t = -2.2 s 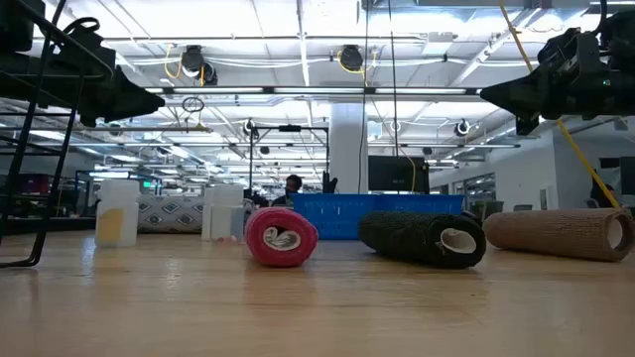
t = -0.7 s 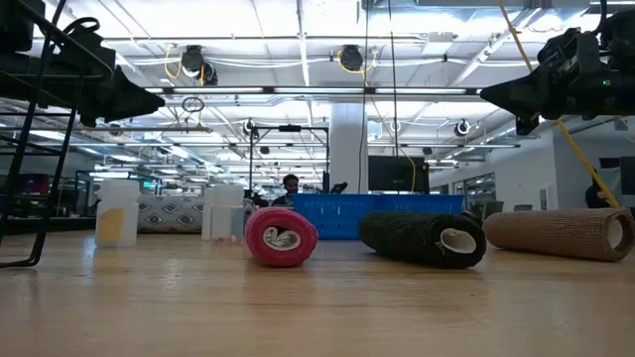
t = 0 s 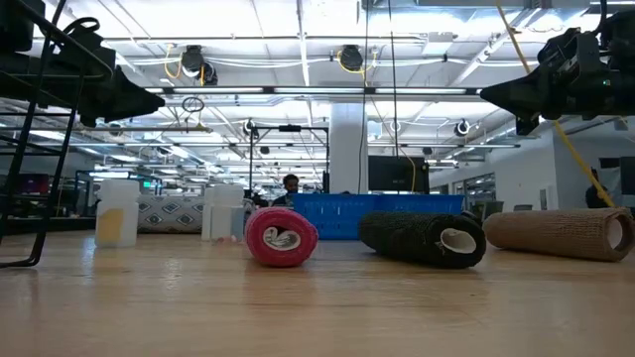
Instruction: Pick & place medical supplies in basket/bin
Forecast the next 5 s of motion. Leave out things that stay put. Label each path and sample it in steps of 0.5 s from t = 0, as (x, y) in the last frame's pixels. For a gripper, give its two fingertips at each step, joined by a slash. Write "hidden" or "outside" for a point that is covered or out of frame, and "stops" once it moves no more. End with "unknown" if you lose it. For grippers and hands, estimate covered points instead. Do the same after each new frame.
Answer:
robot's left gripper: (160, 107)/(165, 102) (160, 107)/(165, 102) (160, 107)/(165, 102) (160, 107)/(165, 102) (160, 107)/(165, 102) (160, 107)/(165, 102) (160, 107)/(165, 102) (161, 102)/(166, 96) (164, 99)/(167, 86) (171, 106)/(178, 83) (224, 61)/(234, 43)

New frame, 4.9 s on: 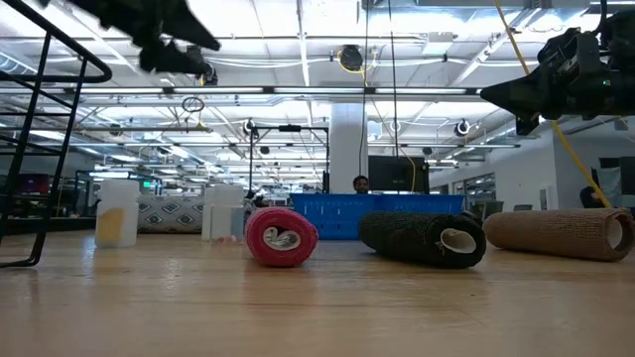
robot's left gripper: (212, 70)/(223, 47) (229, 85)/(233, 84) (192, 161)/(189, 175) (183, 183)/(181, 199) (185, 194)/(180, 215) (191, 197)/(186, 215) (188, 201)/(184, 219) (189, 201)/(186, 219) (180, 222)/(176, 242) (186, 235)/(189, 251) (189, 245)/(191, 249)

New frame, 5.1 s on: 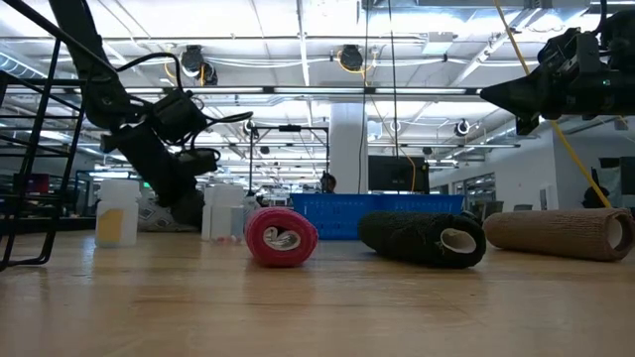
patterned fabric bundle: (192, 212) (193, 198) (195, 183) (198, 140) (196, 73) (167, 32) (111, 4) (7, 6) (31, 19) (38, 45) (22, 125)
robot's left gripper: (190, 244)/(192, 248) (194, 238)/(198, 241) (201, 188)/(205, 189) (204, 129)/(209, 127) (203, 64)/(206, 60) outside outside outside outside outside outside

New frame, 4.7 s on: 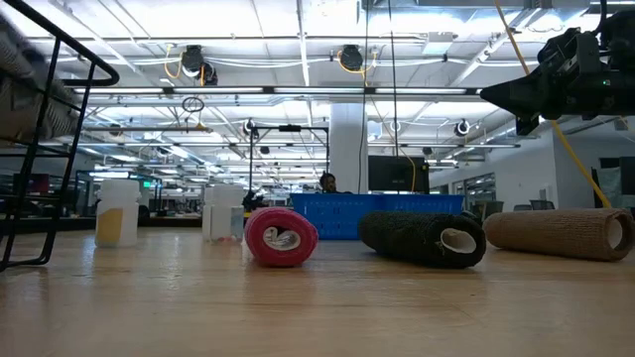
patterned fabric bundle: (25, 89) (20, 149) (18, 184) stops
robot's left gripper: outside outside outside outside outside (229, 42)/(238, 34) outside (173, 31)/(156, 2) (161, 43)/(142, 15) (161, 62)/(142, 35) (164, 95)/(145, 70)

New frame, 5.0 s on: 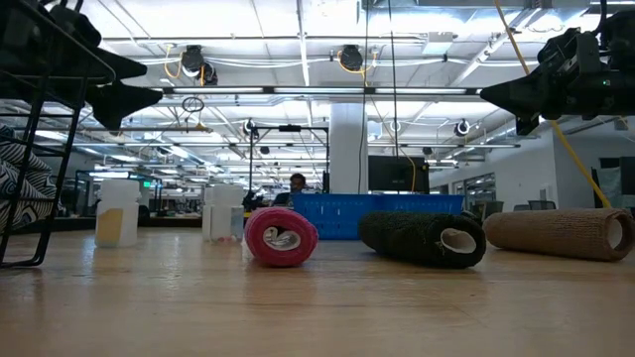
white bottle with yellow label: (117, 213) (117, 213) (117, 213) (117, 213) (117, 213) (123, 213) (184, 213) (192, 213) stops
robot's left gripper: (164, 95)/(145, 70) (163, 99)/(147, 66) (164, 109)/(156, 72) (141, 152)/(139, 131) (124, 202)/(118, 193) (113, 206)/(107, 202) (120, 208)/(111, 209) (173, 186)/(170, 188) (200, 192)/(200, 196) (199, 200)/(200, 205) (198, 203)/(198, 205)

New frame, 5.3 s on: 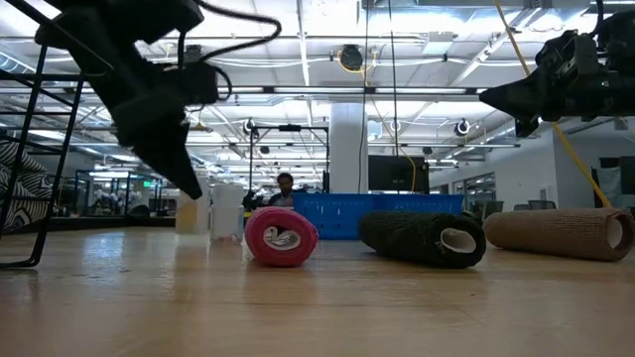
white bottle with yellow label: (193, 205) (230, 144) (281, 90) (287, 124) (294, 158) (301, 192) (304, 197) (307, 203) (310, 209) hidden hidden
robot's left gripper: (200, 195)/(202, 195) (237, 126)/(244, 118) (281, 87)/(290, 81) (304, 142)/(314, 140) (307, 168)/(319, 165) (308, 189)/(320, 188) (310, 191)/(322, 189) (304, 199)/(316, 197) (306, 199)/(319, 197) (305, 199)/(320, 197) (310, 187)/(327, 186)

